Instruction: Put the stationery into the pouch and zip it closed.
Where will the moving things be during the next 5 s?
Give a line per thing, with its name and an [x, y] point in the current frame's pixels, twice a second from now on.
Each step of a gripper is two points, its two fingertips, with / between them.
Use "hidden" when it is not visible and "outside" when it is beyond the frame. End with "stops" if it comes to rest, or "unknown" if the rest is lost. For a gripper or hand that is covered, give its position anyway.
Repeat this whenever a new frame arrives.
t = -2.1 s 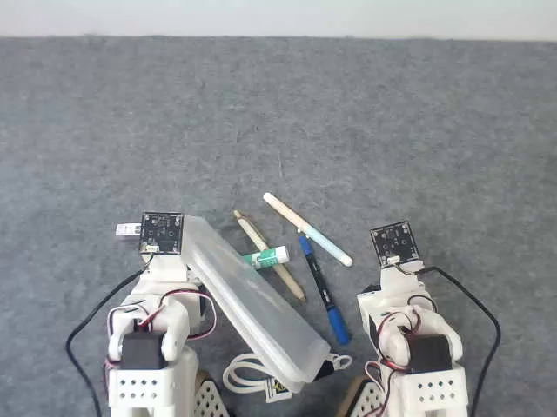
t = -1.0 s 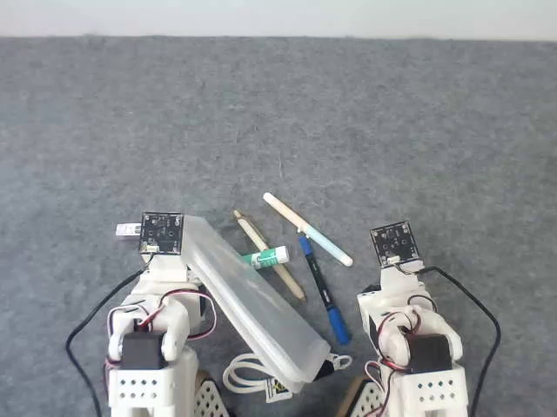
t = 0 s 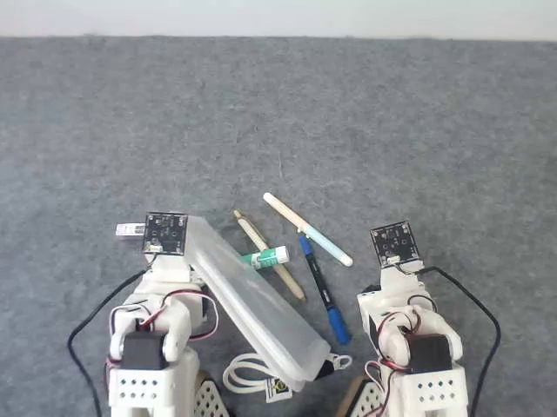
translucent zipper pouch: [249, 300] [252, 294] [278, 265] [291, 263] [303, 260] [311, 257] [311, 251] [310, 241] [304, 217] [272, 190] [263, 187]
green glue stick: [258, 260] [258, 260] [258, 260] [255, 265] [252, 270] [248, 271] [244, 266] [241, 262] [241, 262] [237, 264] [236, 265]
blue and black marker: [325, 290] [325, 290] [325, 290] [325, 290] [325, 290] [325, 290] [325, 290] [325, 289] [324, 283] [326, 277] hidden
left gripper: [179, 253]/[189, 253] [185, 248]/[199, 250] [205, 236]/[248, 243] [174, 232]/[223, 231] [143, 228]/[198, 218] [125, 226]/[183, 210] stops
right gripper: [370, 286]/[377, 285] [370, 286]/[377, 285] [370, 286]/[377, 285] [391, 271]/[398, 270] [412, 256]/[419, 254] [412, 255]/[419, 253] [380, 276]/[387, 273] [349, 290]/[357, 285] [322, 275]/[330, 270] [313, 247]/[321, 242] [309, 257]/[322, 249]

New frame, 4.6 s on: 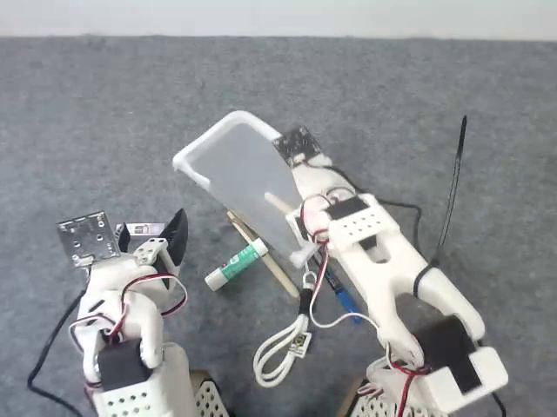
translucent zipper pouch: [264, 185] [262, 187] [261, 189] [260, 190] [260, 190] [259, 189] [258, 187] [251, 174] [246, 164] [243, 162] [240, 159]
left gripper: [125, 224]/[183, 208] [125, 224]/[183, 208] [125, 224]/[183, 208] [125, 224]/[183, 208] [125, 222]/[183, 207] [125, 222]/[183, 207] [125, 222]/[183, 207] [126, 223]/[184, 208] [136, 222]/[196, 210] [151, 220]/[216, 214] [166, 217]/[235, 217]
right gripper: [312, 241]/[320, 236] [308, 261]/[322, 252] [304, 282]/[325, 268] [301, 298]/[325, 281] [298, 298]/[321, 283] [300, 292]/[317, 281] [303, 286]/[313, 279] [286, 254]/[294, 248] [270, 231]/[279, 225] [263, 226]/[272, 219] [256, 221]/[266, 213]

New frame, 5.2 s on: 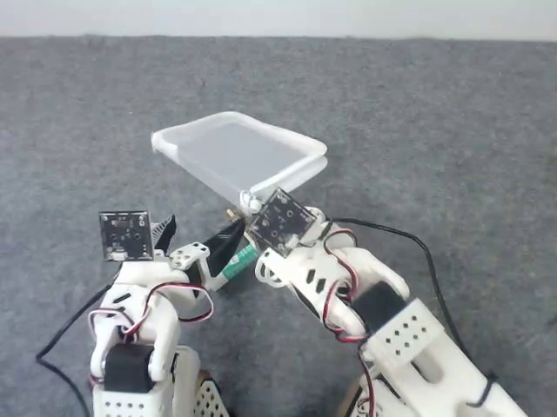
translucent zipper pouch: [240, 159] [240, 163] [237, 165] [224, 162] [229, 168] [229, 170] [232, 172] [237, 174] [242, 180] [244, 193] [228, 197]
left gripper: [174, 215]/[245, 218] [181, 215]/[252, 220] [183, 210]/[242, 218] [184, 209]/[209, 209] [172, 210]/[178, 210] [172, 210]/[178, 210] [172, 212]/[188, 212] [172, 214]/[203, 216] [170, 215]/[210, 217] [164, 215]/[192, 214] [162, 215]/[172, 214]
right gripper: [254, 221]/[264, 213] [256, 223]/[265, 216] [254, 225]/[263, 217] [258, 223]/[268, 216] [272, 214]/[281, 206] [295, 206]/[305, 198] [305, 206]/[315, 198] [305, 212]/[316, 203] [307, 218]/[319, 208] [312, 227]/[325, 215] [316, 231]/[336, 214]

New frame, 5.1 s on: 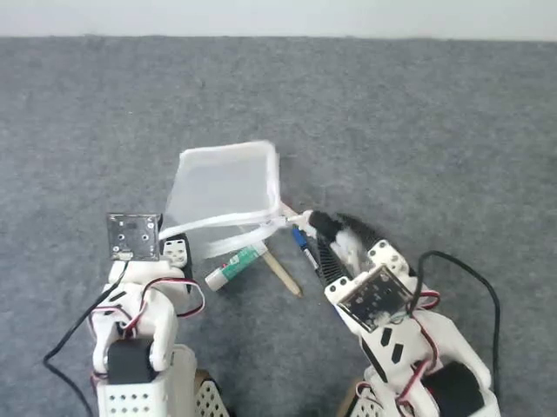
translucent zipper pouch: [224, 197] [203, 206] [177, 204] [177, 204] [177, 204] [177, 204] [177, 204] [174, 208] [184, 201] [181, 186] [198, 182]
pastel pink and blue pen: [308, 229] [308, 229] [308, 229] [308, 229] hidden hidden hidden [322, 225] [325, 222] [331, 217] [336, 213]
left gripper: [162, 215]/[169, 214] [140, 216]/[147, 215] [116, 219]/[123, 218] [116, 220]/[123, 219] [116, 220]/[123, 220] [116, 221]/[123, 220] [116, 222]/[123, 221] [113, 222]/[120, 221] [118, 211]/[125, 211] [111, 185]/[118, 184] [127, 170]/[134, 169]
right gripper: [316, 231]/[338, 214] [312, 225]/[348, 195] [304, 228]/[341, 201] [282, 214]/[313, 192] [283, 215]/[306, 198] [283, 216]/[299, 204] [286, 213]/[296, 206] [301, 207]/[311, 200] [307, 193]/[318, 188] [315, 176]/[327, 172] [320, 165]/[336, 161]

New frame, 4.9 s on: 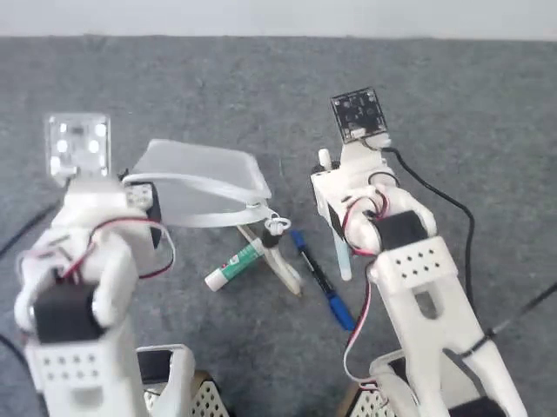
translucent zipper pouch: [197, 183] [201, 178] [200, 174] [198, 173] [198, 171] [198, 169] [198, 169] stops
pastel pink and blue pen: [335, 215] [341, 205] [335, 193] [307, 196] [263, 191] [217, 172] [195, 155] [201, 160] [204, 166] [203, 167] [199, 166]
right gripper: [318, 167]/[334, 162] [328, 160]/[345, 156] [328, 157]/[347, 152] [299, 173]/[321, 162] [243, 169]/[266, 153] [181, 143]/[201, 125] [146, 130]/[162, 110] [159, 139]/[173, 122] [182, 140]/[205, 112] [194, 139]/[222, 105] [213, 147]/[242, 115]

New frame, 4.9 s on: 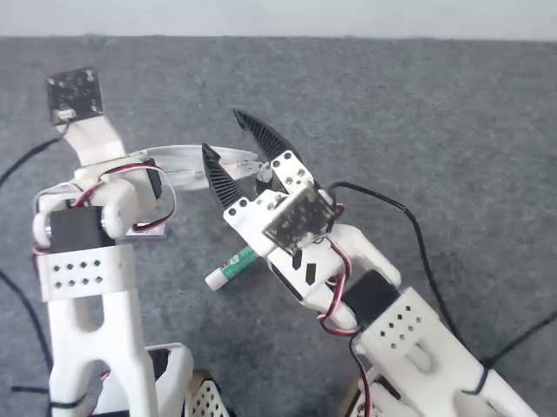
translucent zipper pouch: [196, 168] [184, 164] [168, 163] [153, 162] [149, 164] [149, 165] stops
pastel pink and blue pen: [202, 167] [189, 165] [173, 166] [160, 166] [157, 169] stops
left gripper: [130, 162]/[137, 161] [119, 162]/[126, 160] [104, 165]/[111, 162] [90, 169]/[97, 165] [86, 172]/[93, 169] stops
right gripper: [204, 144]/[233, 109] [248, 159]/[278, 136] [266, 184]/[300, 160] [283, 210]/[318, 187] [288, 239]/[321, 217] [288, 245]/[318, 225] [290, 246]/[313, 230] [293, 246]/[308, 236] [295, 243]/[305, 236] [293, 237]/[304, 230] [287, 237]/[298, 230]

